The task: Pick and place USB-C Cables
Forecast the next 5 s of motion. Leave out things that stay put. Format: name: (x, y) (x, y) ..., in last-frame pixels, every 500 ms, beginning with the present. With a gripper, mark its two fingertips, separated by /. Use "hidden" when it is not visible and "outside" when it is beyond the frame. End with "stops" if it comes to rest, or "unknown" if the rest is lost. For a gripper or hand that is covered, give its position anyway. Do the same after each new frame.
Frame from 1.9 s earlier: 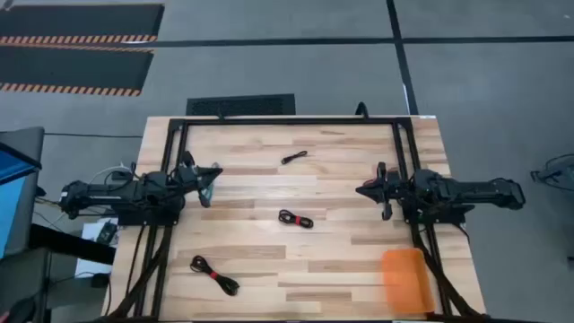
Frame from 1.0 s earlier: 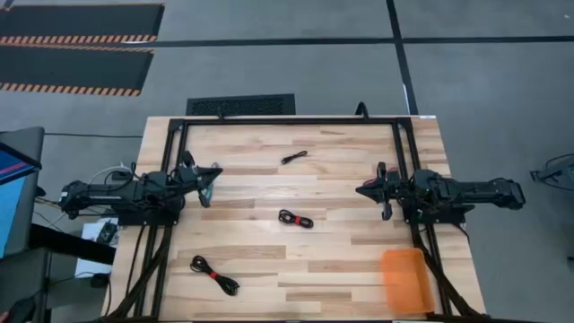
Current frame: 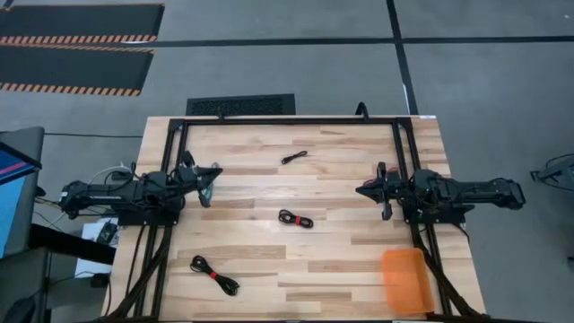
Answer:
robot's right gripper: (355, 191)/(355, 190) (355, 191)/(355, 190) (355, 191)/(355, 190) (355, 191)/(355, 190) (355, 191)/(355, 189) (363, 176)/(363, 175) (359, 189)/(359, 187) (306, 189)/(307, 187) (273, 175)/(274, 173) (264, 190)/(265, 189) (265, 187)/(265, 186)

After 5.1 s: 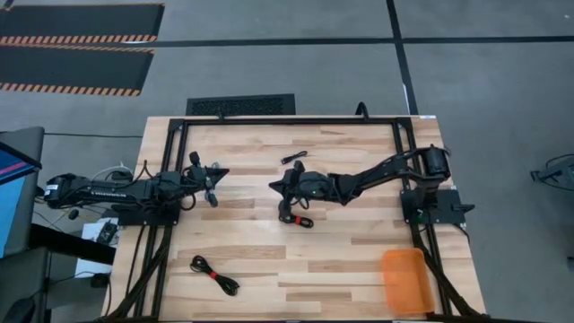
red coiled cable: (381, 178) hidden hidden hidden hidden (374, 182) (366, 197) hidden hidden hidden hidden
robot's right gripper: (268, 186)/(269, 184) (319, 183)/(319, 182) (361, 185)/(364, 175) (378, 185)/(380, 175) (375, 180)/(377, 173) (364, 177)/(364, 176) (373, 203)/(374, 203) (413, 246)/(414, 245) (415, 273)/(417, 272) (408, 273)/(414, 269) (407, 274)/(413, 271)

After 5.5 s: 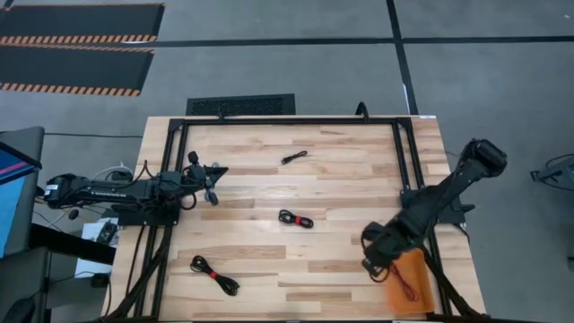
robot's right gripper: (378, 265)/(383, 261) (317, 230)/(319, 225) (291, 198)/(293, 192) (285, 175)/(290, 166) (284, 203)/(287, 194) (288, 222)/(290, 213) (291, 217)/(292, 216) (303, 217)/(303, 217) (362, 225)/(363, 224) (405, 270)/(407, 269) (414, 279)/(418, 277)

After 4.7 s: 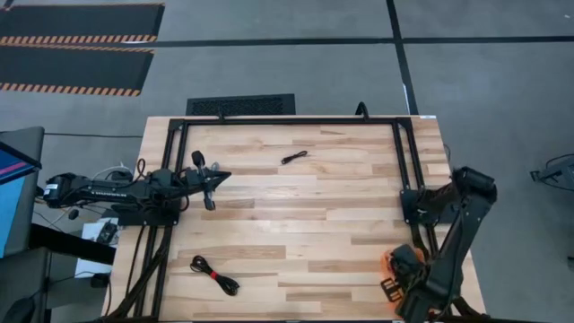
robot's right gripper: (407, 273)/(410, 272) (414, 276)/(419, 274) (407, 271)/(419, 264) (348, 228)/(355, 217) (305, 184)/(308, 173) (290, 145)/(293, 136) (298, 157)/(300, 148) (301, 158)/(302, 153) (304, 158)/(305, 157) (323, 162)/(323, 162) (353, 179)/(353, 179)

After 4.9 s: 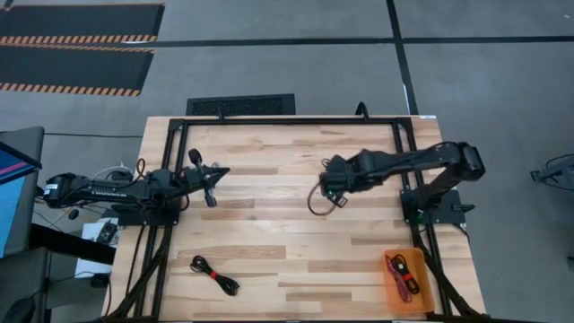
robot's right gripper: (347, 176)/(347, 176) (364, 210)/(364, 209) (401, 256)/(401, 256) (424, 279)/(424, 279) (418, 292)/(419, 292) (406, 284)/(410, 282) (400, 291)/(407, 286) (373, 269)/(378, 263) (319, 224)/(321, 216) (252, 197)/(253, 190) (222, 193)/(224, 186)

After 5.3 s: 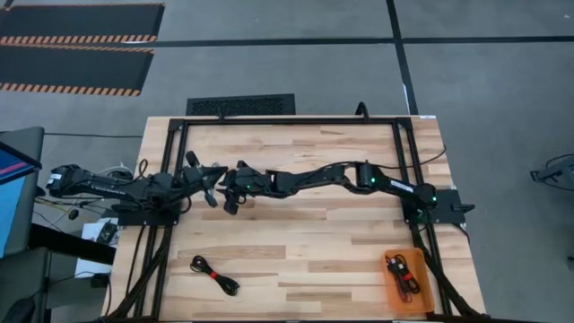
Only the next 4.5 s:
robot's left gripper: (228, 168)/(228, 168) (228, 168)/(228, 168) (228, 168)/(228, 168) (227, 167)/(227, 167) (227, 167)/(227, 167) (228, 167)/(228, 168) (227, 168)/(227, 168) (227, 170)/(227, 170) (228, 170)/(228, 170) (229, 184)/(229, 184)
robot's right gripper: (216, 190)/(218, 184) (210, 185)/(215, 174) (207, 180)/(212, 166) (212, 186)/(215, 173) (217, 191)/(221, 178) (220, 208)/(222, 199) (226, 248)/(225, 241) (217, 246)/(217, 239) (215, 263)/(214, 253) (224, 282)/(223, 267)

